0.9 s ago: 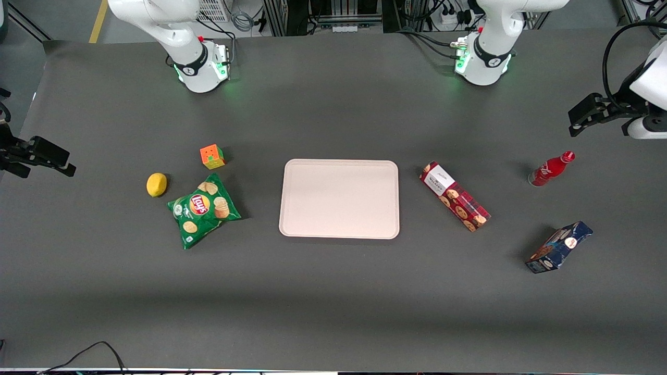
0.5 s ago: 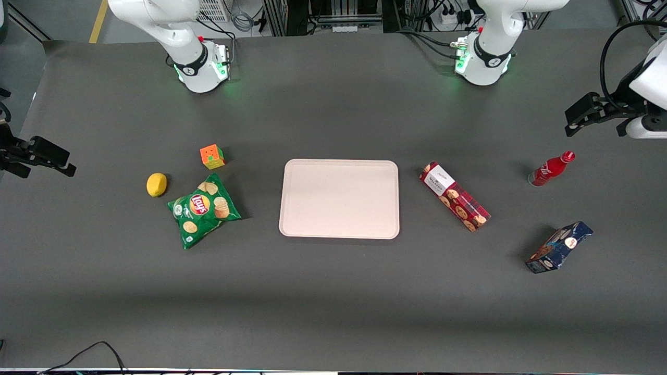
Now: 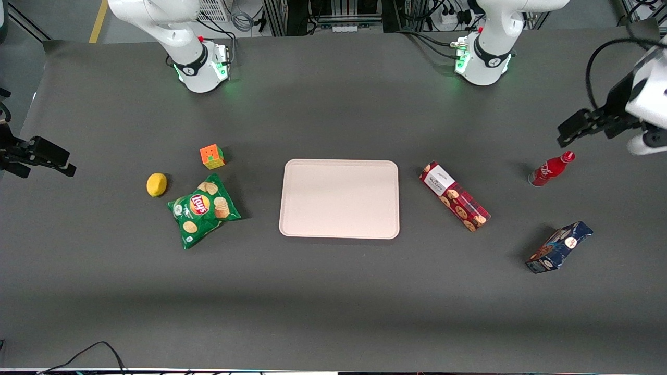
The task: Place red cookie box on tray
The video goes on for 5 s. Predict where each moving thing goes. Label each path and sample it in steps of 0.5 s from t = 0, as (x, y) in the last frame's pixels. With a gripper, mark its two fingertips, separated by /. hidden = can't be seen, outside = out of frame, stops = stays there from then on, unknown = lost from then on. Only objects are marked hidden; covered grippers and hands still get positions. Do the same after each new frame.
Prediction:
red cookie box: (455, 197) (455, 197) (455, 197) (455, 197) (455, 197) (455, 197) (455, 198) (460, 197) (458, 198) (436, 196) (403, 197)
gripper: (561, 144)/(604, 135) (515, 183)/(545, 163) (482, 212)/(507, 192) (465, 219)/(485, 198) (457, 213)/(474, 193) (453, 208)/(467, 190) (454, 203)/(460, 196) (458, 206)/(464, 199) (455, 204)/(465, 198) (437, 202)/(450, 199) (394, 196)/(404, 195)

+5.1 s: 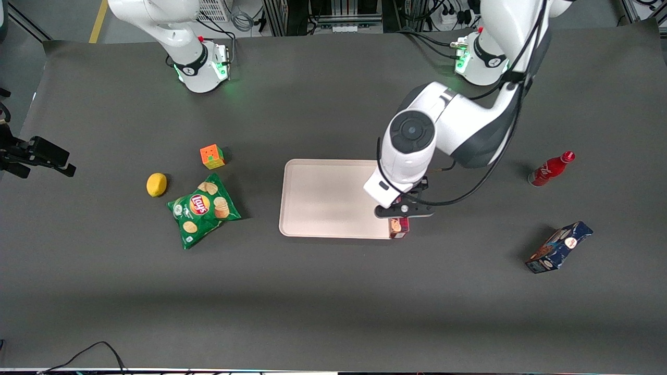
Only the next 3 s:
gripper: (392, 196)/(402, 195) (383, 203)/(392, 203) (379, 201)/(388, 201) (376, 201)/(391, 200) (368, 204)/(397, 201) (414, 211)/(448, 206) (523, 185)/(568, 179)

